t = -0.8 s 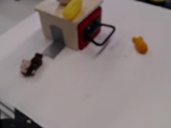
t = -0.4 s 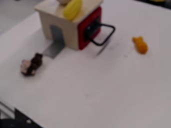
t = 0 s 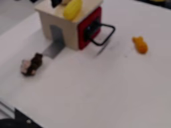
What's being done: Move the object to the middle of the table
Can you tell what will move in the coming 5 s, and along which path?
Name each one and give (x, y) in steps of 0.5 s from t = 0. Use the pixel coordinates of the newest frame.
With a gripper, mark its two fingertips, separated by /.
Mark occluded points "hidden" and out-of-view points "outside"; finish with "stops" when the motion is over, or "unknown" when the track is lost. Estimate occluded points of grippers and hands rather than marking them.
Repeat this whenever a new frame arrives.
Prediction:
brown plush monkey: (32, 65) (32, 65) (32, 65) (32, 65) (32, 65) (32, 65) (32, 64) (32, 59) (44, 48) (74, 48) (82, 63)
black robot gripper: (33, 3)/(54, 7) (20, 33)/(39, 39) (10, 54)/(28, 60) (5, 60)/(24, 67) (7, 66)/(27, 72) (12, 64)/(31, 70) (12, 71)/(30, 76) (19, 70)/(30, 73) (33, 58)/(42, 61) (62, 57)/(72, 60) (67, 62)/(83, 68)

